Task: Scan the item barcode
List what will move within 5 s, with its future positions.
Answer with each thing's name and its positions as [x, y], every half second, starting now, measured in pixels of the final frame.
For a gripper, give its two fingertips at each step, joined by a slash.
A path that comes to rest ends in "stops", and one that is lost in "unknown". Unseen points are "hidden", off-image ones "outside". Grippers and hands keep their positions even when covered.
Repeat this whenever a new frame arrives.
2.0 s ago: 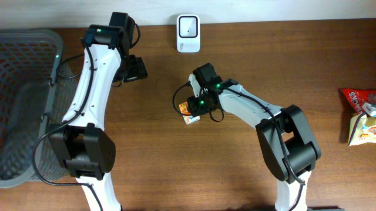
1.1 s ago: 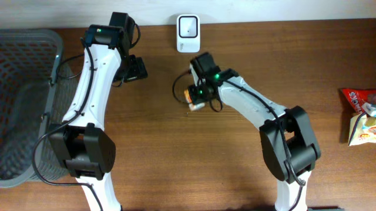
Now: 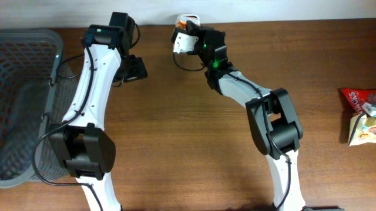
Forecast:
small orange and white packet: [187, 23] [189, 21] [195, 11] hidden hidden [363, 79] stops
right gripper: [179, 29]/[190, 22] [181, 26]/[192, 19] [187, 15]/[197, 10] outside outside [351, 66]/[375, 69] [281, 93]/[313, 98] [275, 143]/[307, 148] [271, 147]/[303, 149] [264, 145]/[296, 144] [259, 141]/[291, 137]

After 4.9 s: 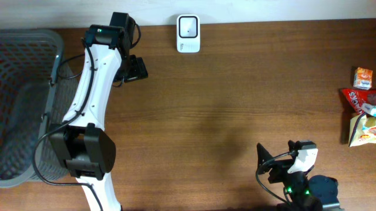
left gripper: [109, 74]/[143, 71] [109, 74]/[143, 71] [109, 74]/[143, 71] [109, 74]/[143, 71] [109, 74]/[143, 71] [109, 74]/[143, 71] [110, 74]/[144, 71] [113, 85]/[147, 83] [114, 108]/[148, 107] [110, 120]/[144, 122] [103, 127]/[137, 131]
right gripper: [259, 144]/[291, 141] [257, 130]/[290, 124] [260, 124]/[293, 118] [262, 126]/[296, 122] stops

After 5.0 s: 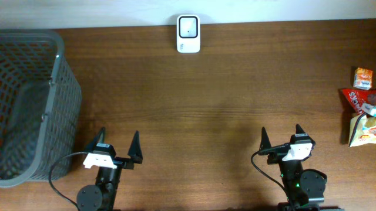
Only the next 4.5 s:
left gripper: [103, 127]/[137, 131] [98, 129]/[133, 131] [93, 132]/[128, 131] stops

